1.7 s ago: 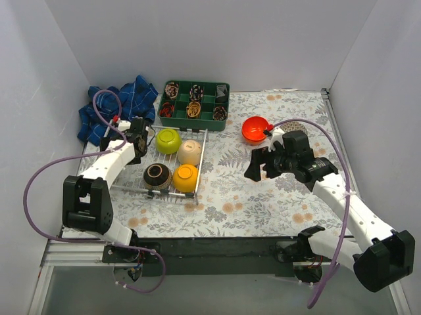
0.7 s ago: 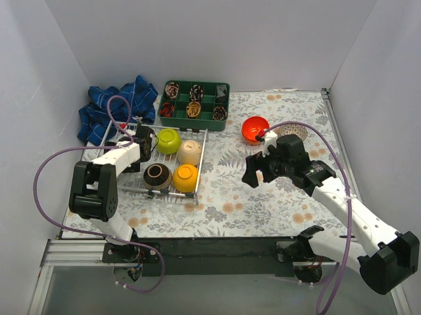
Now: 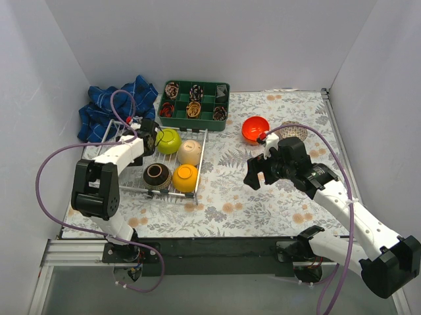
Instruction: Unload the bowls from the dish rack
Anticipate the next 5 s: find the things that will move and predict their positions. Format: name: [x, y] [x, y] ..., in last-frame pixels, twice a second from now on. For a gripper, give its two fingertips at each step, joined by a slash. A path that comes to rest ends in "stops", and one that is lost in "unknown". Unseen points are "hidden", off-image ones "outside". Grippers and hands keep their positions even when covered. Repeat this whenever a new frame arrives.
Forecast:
pale green bowl: hidden hidden hidden hidden hidden hidden hidden [145, 136] [178, 130] [201, 135] [209, 139]
robot's left gripper: [114, 164]/[125, 165] [117, 160]/[133, 161] [105, 159]/[123, 160] [105, 164]/[123, 165] [109, 165]/[124, 167] [121, 154]/[136, 155] [122, 146]/[138, 145] [135, 129]/[152, 124] [169, 129]/[181, 120] [191, 135]/[200, 126] [196, 140]/[204, 132]
robot's right gripper: [244, 180]/[261, 170] [244, 181]/[261, 171] [244, 182]/[261, 171] [244, 183]/[261, 173] [244, 184]/[260, 174] [244, 184]/[260, 174] [242, 185]/[258, 175] [230, 174]/[243, 167] [218, 152]/[231, 148] [208, 143]/[220, 144] [213, 142]/[213, 142]

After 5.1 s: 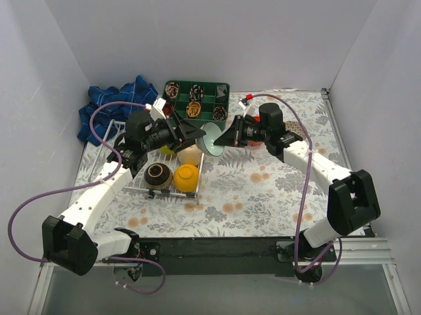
pale green bowl: [210, 139] [273, 132] [296, 123] [294, 130] [296, 134] hidden [298, 135] stops
robot's left gripper: [196, 140]/[204, 132] [162, 138]/[183, 131] [146, 146]/[170, 142] [146, 149]/[170, 146] [147, 151]/[171, 147] [150, 152]/[174, 146] [148, 147]/[168, 136] [150, 148]/[166, 135] [151, 146]/[166, 133] [153, 145]/[167, 132] [157, 145]/[169, 132]
robot's right gripper: [216, 141]/[216, 141] [284, 139]/[284, 139] [308, 129]/[308, 129] [301, 138]/[302, 139] [300, 129]/[314, 137] [287, 135]/[304, 141] [242, 162]/[258, 162] [242, 163]/[257, 162] [241, 166]/[255, 165] stops

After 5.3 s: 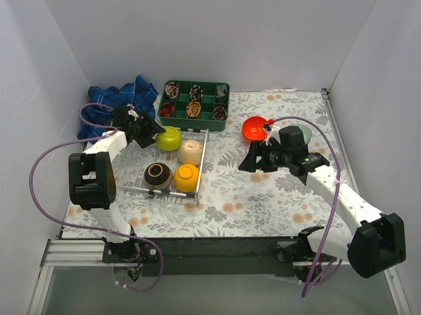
lime green bowl: [168, 138] [161, 134] [159, 128] [191, 135] [214, 149] [226, 162] [229, 169] [242, 165] [263, 164] [289, 167] [294, 170]
robot's left gripper: [156, 140]/[164, 131] [148, 136]/[158, 128] [144, 126]/[157, 121] [178, 128]/[193, 135] [205, 142]/[214, 157] [219, 154]/[225, 170] [222, 159]/[226, 175] [214, 160]/[223, 180] [188, 150]/[210, 166] [172, 147]/[197, 151] [169, 154]/[193, 154]
robot's right gripper: [239, 167]/[254, 166] [239, 167]/[253, 166] [240, 164]/[254, 161] [240, 152]/[255, 150] [236, 151]/[248, 144] [230, 154]/[235, 143] [225, 173]/[225, 167] [226, 175]/[226, 174] [251, 161]/[251, 160] [281, 158]/[282, 158] [277, 165]/[287, 166]

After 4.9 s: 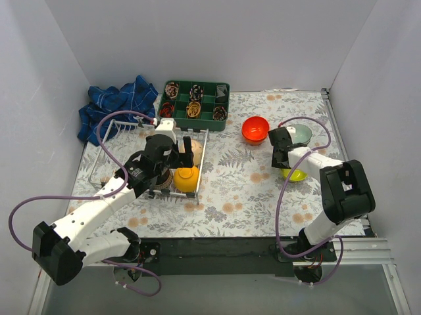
dark patterned bowl: [158, 177] [158, 177] [158, 177] [160, 166] [162, 155] [165, 144] stops
robot's left gripper: [168, 153]/[193, 154] [165, 159]/[189, 158] [154, 168]/[178, 162] [152, 164]/[174, 156] [154, 143]/[175, 135] [149, 138]/[170, 128] [143, 158]/[158, 142] [146, 155]/[154, 137] [150, 153]/[157, 136] [151, 154]/[158, 137] [153, 153]/[160, 136]
robot's right gripper: [279, 164]/[285, 165] [268, 157]/[289, 159] [262, 156]/[283, 158] [262, 160]/[283, 161] [264, 160]/[285, 161] [265, 160]/[287, 160] [263, 161]/[284, 161] [262, 165]/[281, 163] stops

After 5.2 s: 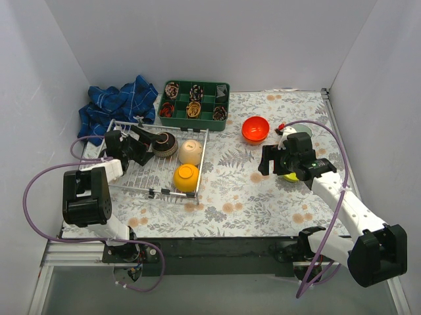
dark patterned bowl: [164, 144] [164, 144] [161, 142] [157, 134] [181, 127] [211, 139] hidden [229, 167] [237, 170] [252, 164] [260, 158]
robot's left gripper: [154, 153]/[160, 136] [154, 152]/[158, 140] [149, 149]/[155, 137] [143, 136]/[155, 128] [167, 123]/[182, 128] [203, 133]/[214, 148] [226, 149]/[231, 168] [228, 155]/[230, 174] [229, 159]/[231, 177] [212, 145]/[224, 167] [180, 135]/[202, 147]
robot's right gripper: [259, 168]/[278, 166] [259, 171]/[278, 168] [259, 169]/[278, 167] [254, 172]/[270, 168] [247, 168]/[261, 161] [240, 165]/[251, 156] [237, 157]/[245, 145] [234, 166]/[239, 156] [230, 171]/[230, 170] [237, 168]/[238, 168] [251, 159]/[251, 159]

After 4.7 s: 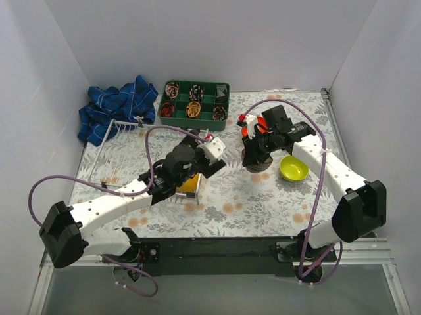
yellow-orange bowl: [186, 178] [186, 178] [186, 178] [186, 178] [186, 177] [184, 174] [181, 164] [183, 166] [186, 169] stops
beige bowl: hidden [190, 153] [190, 153] [190, 153] [190, 152] [191, 150] [192, 145] stops
robot's left gripper: [200, 138]/[217, 158] [174, 136]/[197, 145] [169, 146]/[193, 149] [170, 158]/[192, 156] [170, 170]/[186, 166] [175, 166]/[177, 166] [166, 159]/[168, 158] [163, 152]/[176, 148] [158, 167]/[177, 156] [167, 171]/[182, 159] [170, 171]/[184, 160]
robot's right gripper: [244, 164]/[244, 163] [249, 157]/[249, 157] [241, 159]/[245, 157] [234, 157]/[250, 150] [238, 168]/[253, 161] [239, 168]/[254, 162] [240, 170]/[255, 163] [241, 170]/[256, 162] [241, 174]/[255, 167] stops

